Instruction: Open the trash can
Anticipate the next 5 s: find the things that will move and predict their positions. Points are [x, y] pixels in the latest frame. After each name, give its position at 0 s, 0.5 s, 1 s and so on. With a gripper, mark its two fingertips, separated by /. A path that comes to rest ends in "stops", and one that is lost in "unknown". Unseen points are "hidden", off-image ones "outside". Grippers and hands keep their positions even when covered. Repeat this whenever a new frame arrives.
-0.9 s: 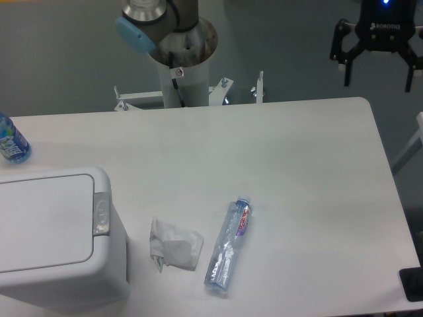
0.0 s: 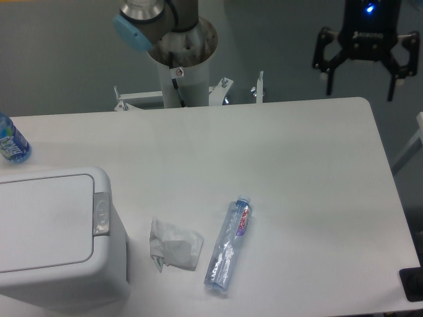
gripper: [393, 96]/[335, 92] [347, 130]/[289, 130] [292, 162]/[237, 160] [234, 199]/[180, 203] [184, 219]/[129, 221] [164, 224]/[109, 224] [157, 224]/[103, 224] [158, 226]/[104, 225] [159, 228]/[105, 228] [158, 228]/[103, 227] [238, 203]/[179, 204]

